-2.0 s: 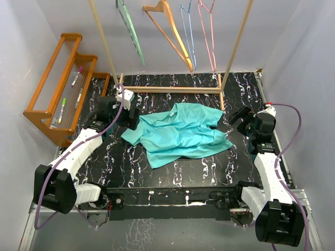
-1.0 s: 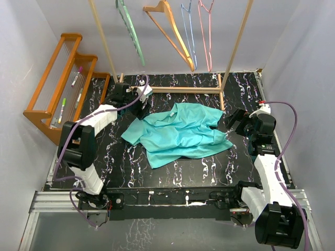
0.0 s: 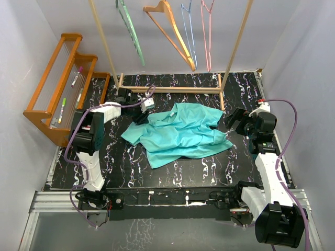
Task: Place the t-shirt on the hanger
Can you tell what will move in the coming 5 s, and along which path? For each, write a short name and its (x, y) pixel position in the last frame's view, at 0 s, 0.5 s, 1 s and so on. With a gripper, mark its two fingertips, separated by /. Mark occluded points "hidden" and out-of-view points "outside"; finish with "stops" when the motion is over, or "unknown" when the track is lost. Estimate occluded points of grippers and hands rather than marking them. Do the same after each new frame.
robot's left gripper: (148, 117)/(149, 122) (148, 117)/(149, 117) (147, 106)/(148, 106) (144, 109)/(144, 110) (142, 115)/(142, 116) (141, 117)/(141, 117) (141, 117)/(141, 118) (141, 119)/(141, 119) (141, 120)/(141, 121) stops
robot's right gripper: (225, 118)/(241, 124) (224, 118)/(240, 122) (218, 111)/(234, 110) (198, 104)/(213, 95) (170, 48)/(187, 37) (144, 43)/(159, 33) (132, 44)/(148, 32) (126, 51)/(143, 39) (127, 37)/(144, 27) (131, 39)/(139, 34) (131, 37)/(139, 33)

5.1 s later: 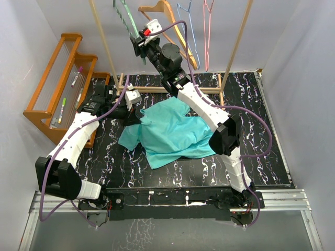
green hanger: (129, 26) (126, 25) (122, 24) (118, 22) (124, 23) (131, 21) (134, 24) (134, 24) (132, 24) stops
robot's right gripper: (132, 37)/(139, 32) (133, 31)/(141, 27) (136, 28)/(144, 23) (136, 24)/(145, 20) (136, 32)/(144, 28) (141, 31)/(155, 22) (154, 27)/(165, 18) (148, 33)/(156, 25) (142, 41)/(149, 33) (141, 38)/(146, 32) (138, 38)/(145, 32)

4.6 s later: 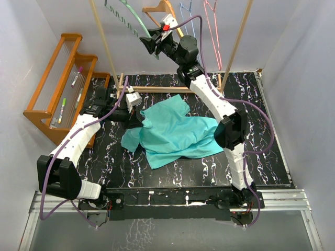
green hanger: (132, 22) (131, 23) (130, 23) (129, 26) (130, 24) (131, 22) (130, 22) (131, 21) (135, 18) (140, 21) (149, 32)
robot's right gripper: (140, 37)/(146, 31) (139, 38)/(146, 33) (141, 43)/(149, 37) (143, 37)/(150, 32) (144, 39)/(151, 34) (142, 50)/(150, 43) (147, 45)/(148, 44) (146, 39)/(148, 38) (151, 34)/(153, 33) (157, 41)/(159, 39) (169, 50)/(171, 48)

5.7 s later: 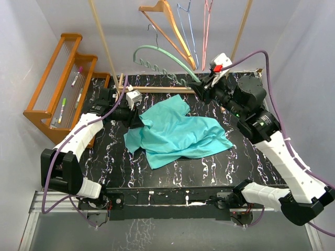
teal t-shirt: (175, 132) (175, 132) (173, 132) (168, 130) stops
green hanger: (165, 63) (171, 84) (174, 104) (174, 112) (174, 112) (174, 111) (173, 110) (171, 111) (169, 113) (167, 114) (166, 115)
robot's left gripper: (143, 123)/(144, 125) (138, 124)/(138, 124) (131, 118)/(131, 119) (130, 102)/(130, 103) (130, 104)/(130, 105) (132, 104)/(132, 105) (134, 106)/(134, 107) (132, 102)/(132, 103) (130, 106)/(130, 107) (130, 108)/(138, 122) (141, 93)/(147, 107)
robot's right gripper: (189, 82)/(191, 81) (196, 102)/(198, 100) (199, 114)/(200, 112) (198, 123)/(200, 121) (201, 124)/(202, 122) (201, 121)/(203, 119) (199, 120)/(200, 118) (192, 121)/(194, 119) (190, 121)/(191, 119) (198, 123)/(200, 121) (195, 124)/(197, 122)

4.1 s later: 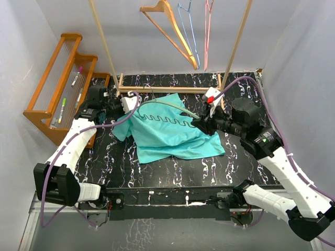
green hanger: (169, 113) (167, 114) (166, 115) (162, 116) (157, 119) (153, 121) (150, 123) (151, 125) (155, 128) (157, 128) (162, 124)
robot's left gripper: (129, 109)/(130, 110) (132, 105)/(139, 118) (142, 94)/(147, 108) (147, 102)/(147, 112) (146, 107)/(146, 114) (146, 112)/(146, 114) (144, 111)/(144, 113) (149, 118)/(149, 120) (153, 118)/(153, 120) (154, 117)/(154, 120) (153, 98)/(155, 117)
robot's right gripper: (190, 122)/(192, 120) (198, 123)/(199, 121) (195, 124)/(197, 122) (190, 125)/(191, 122) (185, 127)/(186, 125) (184, 126)/(185, 123) (178, 132)/(182, 123) (173, 136)/(177, 124) (166, 128)/(167, 122) (166, 124)/(166, 122) (165, 124)/(166, 122)

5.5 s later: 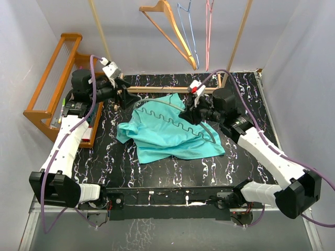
green hanger: (173, 117) (187, 120) (189, 122) (190, 123) (189, 123) (186, 126) (181, 127) (181, 123) (181, 121) (179, 119) (178, 117)
robot's left gripper: (132, 85)/(141, 97) (127, 107)/(133, 119) (123, 117)/(125, 127) (126, 123)/(126, 127) (126, 122)/(128, 130) (128, 121)/(128, 122) (125, 109)/(125, 110) (134, 99)/(134, 100) (135, 98)/(135, 99) (138, 94)/(138, 95) (140, 85)/(140, 86)
robot's right gripper: (178, 115)/(180, 113) (191, 116)/(193, 115) (193, 117)/(195, 115) (194, 119)/(196, 118) (193, 120)/(195, 118) (191, 122)/(192, 120) (186, 124)/(188, 122) (189, 120)/(191, 118) (194, 119)/(195, 117) (188, 117)/(189, 115) (189, 117)/(190, 115)

